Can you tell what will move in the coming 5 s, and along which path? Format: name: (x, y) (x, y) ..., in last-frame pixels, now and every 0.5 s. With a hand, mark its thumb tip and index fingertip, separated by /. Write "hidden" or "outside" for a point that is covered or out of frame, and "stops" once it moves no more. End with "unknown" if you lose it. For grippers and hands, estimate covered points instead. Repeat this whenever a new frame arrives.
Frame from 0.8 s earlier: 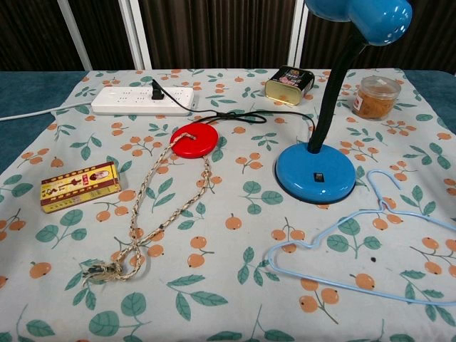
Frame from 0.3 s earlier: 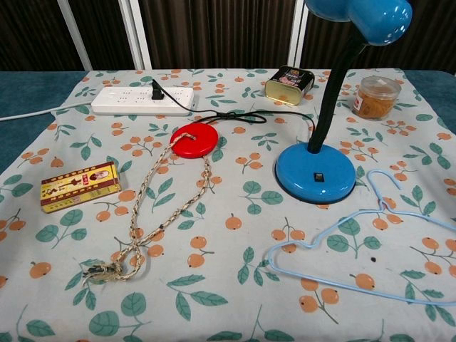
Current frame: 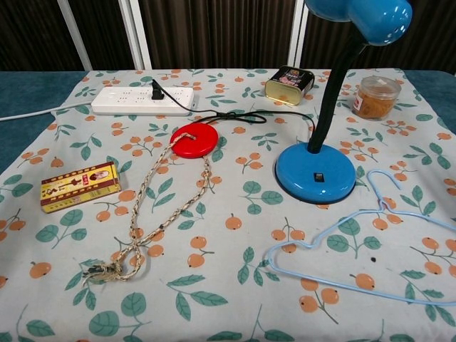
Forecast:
five-fingered robot hand: outside outside (455, 191)/(439, 133) (421, 206)/(371, 148) (398, 218)/(332, 161) (389, 225)/(325, 172) (383, 222)/(323, 172) (380, 224)/(319, 174) (377, 224)/(316, 175) stops

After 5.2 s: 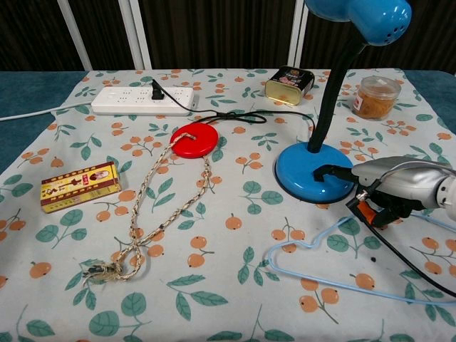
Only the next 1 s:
five-fingered robot hand: (374, 223)/(314, 174) (411, 184)/(351, 123) outside

